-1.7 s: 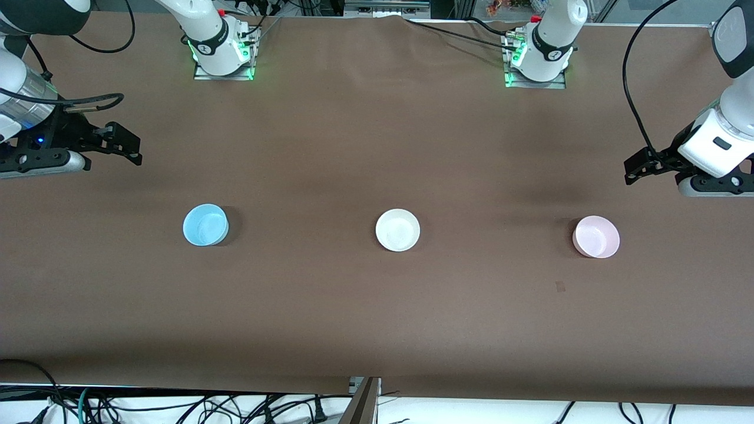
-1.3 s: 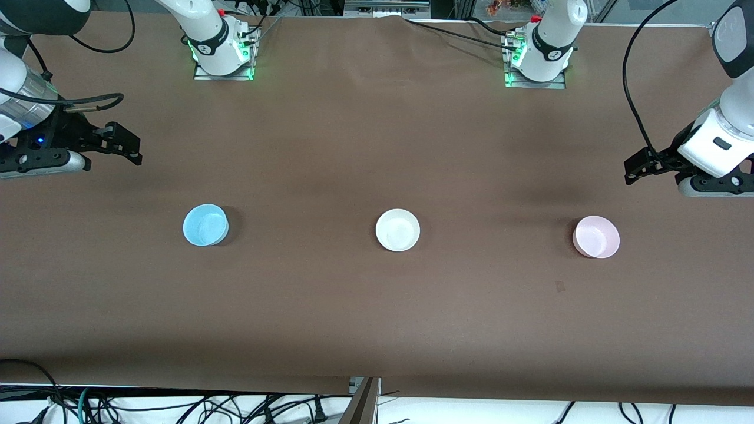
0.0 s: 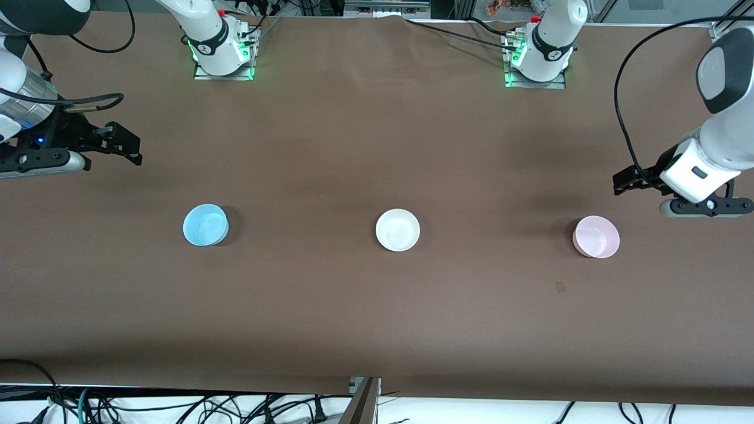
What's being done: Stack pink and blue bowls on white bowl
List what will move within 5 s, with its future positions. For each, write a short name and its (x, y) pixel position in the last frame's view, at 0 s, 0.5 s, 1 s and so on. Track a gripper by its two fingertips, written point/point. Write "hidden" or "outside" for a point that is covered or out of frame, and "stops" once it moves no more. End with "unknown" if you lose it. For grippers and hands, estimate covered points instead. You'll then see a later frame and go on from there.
pink bowl: (596, 237) (596, 237) (596, 237) (596, 237) (595, 237) (594, 238) (585, 236) (542, 230) (455, 225) (403, 225) (397, 227)
robot's left gripper: (617, 191)/(660, 191) (631, 199)/(672, 198) (617, 222)/(652, 228) (619, 238)/(654, 249) (605, 245)/(636, 256) (603, 244)/(615, 248) (610, 247)/(611, 248) (567, 240)/(568, 241) (472, 226)/(473, 226) (419, 227)/(420, 227) (415, 226)/(416, 226)
robot's right gripper: (91, 167)/(138, 162) (92, 167)/(138, 162) (97, 169)/(143, 163) (123, 180)/(167, 173) (123, 184)/(168, 177) (125, 210)/(166, 207) (131, 217)/(170, 215) (151, 231)/(187, 229) (168, 230)/(201, 228) (168, 226)/(199, 222) (176, 225)/(192, 223)

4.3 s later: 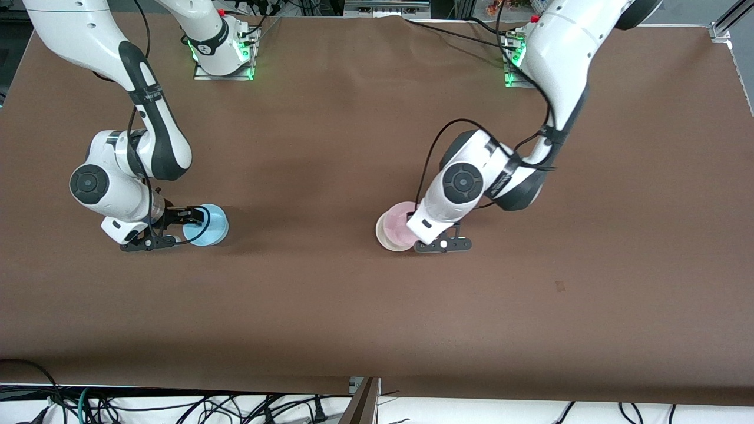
blue bowl: (205, 225) (205, 225) (206, 224) (208, 223) (210, 223) (230, 221) (283, 215) (360, 211) (391, 213) (398, 221) (398, 223)
robot's left gripper: (425, 224)/(426, 223) (417, 227)/(418, 227) (412, 224)/(413, 224) (412, 223)/(413, 223) (409, 222)/(416, 221) (404, 218)/(433, 216) (453, 218)/(489, 213) (539, 212)/(581, 216) (601, 198)/(645, 208) (620, 200)/(670, 208) (620, 166)/(666, 171)
robot's right gripper: (166, 226)/(198, 223) (174, 225)/(193, 223) (184, 225)/(185, 224) (182, 223)/(183, 223) (187, 223)/(188, 223) (205, 220)/(206, 220) (260, 210)/(261, 210) (342, 206)/(343, 206) (372, 205)/(373, 205) (380, 216)/(381, 216) (380, 216)/(380, 216)

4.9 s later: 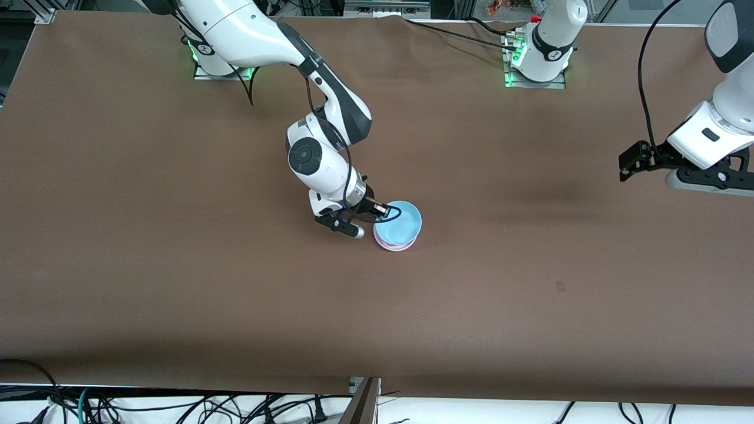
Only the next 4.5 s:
robot's left gripper: (622, 178)/(669, 183) (614, 162)/(660, 168) (616, 165)/(662, 172) (618, 170)/(665, 177) (613, 172)/(660, 180) (615, 175)/(662, 182) stops
robot's right gripper: (380, 216)/(381, 216) (379, 216)/(380, 216) (378, 217)/(378, 217) (377, 218)/(377, 218) (370, 217)/(387, 223) (341, 215)/(371, 226) (238, 185)/(276, 197) (183, 161)/(223, 171) (150, 151)/(190, 157) (142, 152)/(184, 153)

